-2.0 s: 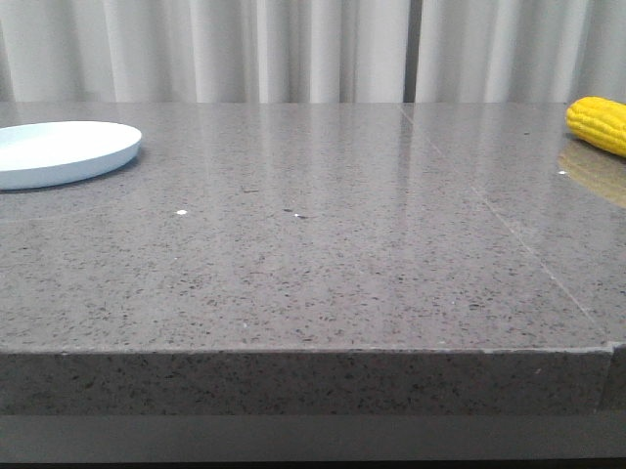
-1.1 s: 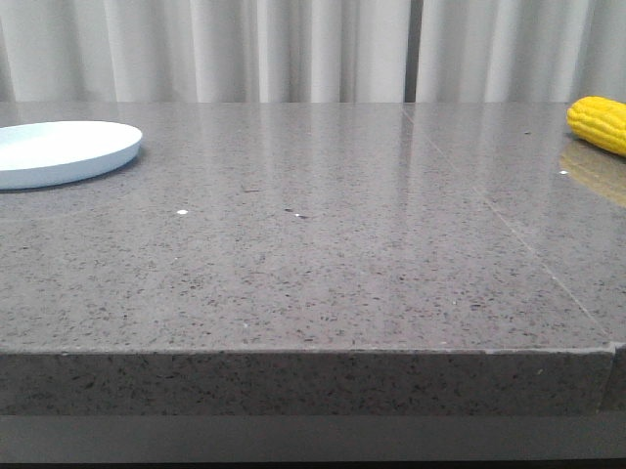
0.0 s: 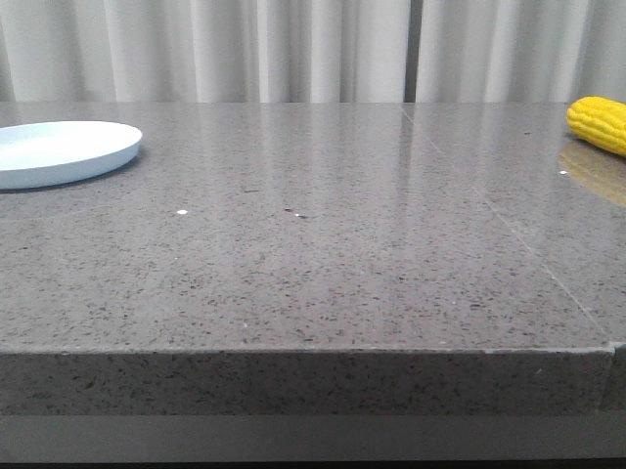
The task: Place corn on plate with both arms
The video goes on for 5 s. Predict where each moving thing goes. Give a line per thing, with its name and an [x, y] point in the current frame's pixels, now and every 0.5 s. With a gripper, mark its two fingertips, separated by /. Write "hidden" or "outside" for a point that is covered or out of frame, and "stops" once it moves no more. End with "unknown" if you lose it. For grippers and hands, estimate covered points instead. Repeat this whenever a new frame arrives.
light blue plate: [57, 153] [57, 153] [57, 153] [57, 153] [57, 153] [57, 153] [58, 153] [72, 104] [90, 31] [229, 65] [299, 157]
robot's left gripper: outside outside outside outside outside outside outside outside outside outside [237, 106]/[238, 106]

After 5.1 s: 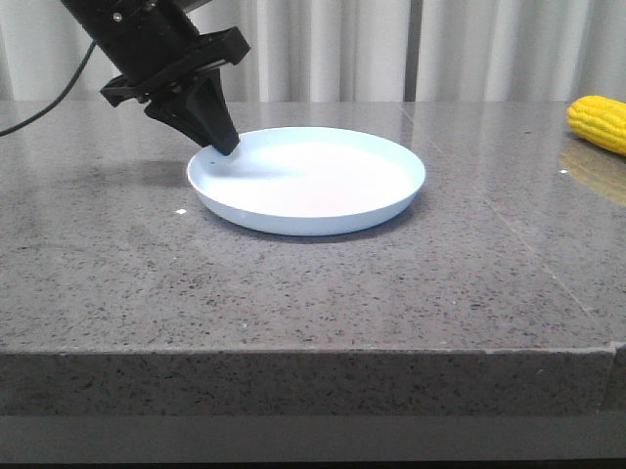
yellow corn cob: [604, 125] [604, 125] [604, 125] [604, 125] [604, 125] [604, 125] [604, 125] [605, 125] [607, 123] [604, 115] [518, 48]
robot's left gripper: [231, 111]/[232, 111] [207, 109]/[237, 103] outside outside outside stops
robot's right gripper: outside outside outside outside outside outside outside [621, 71]/outside [579, 133]/outside [592, 123]/outside outside

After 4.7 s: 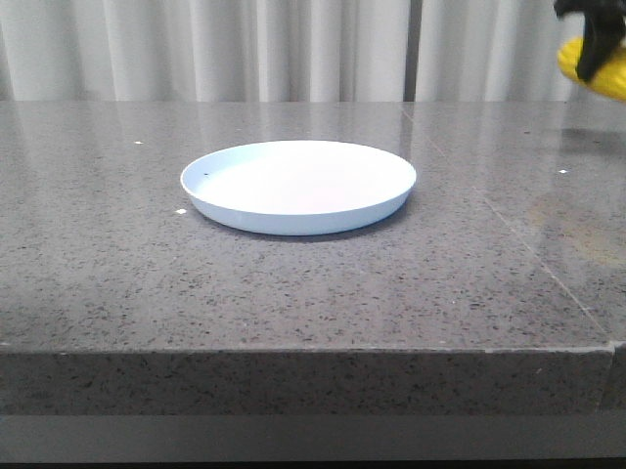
yellow corn cob: [601, 69] [463, 34] [355, 68] [314, 155] [306, 160] stops
robot's right gripper: [586, 70]/outside outside [299, 83]/[342, 82] [270, 161]/[329, 155] outside/[377, 4] outside outside outside stops

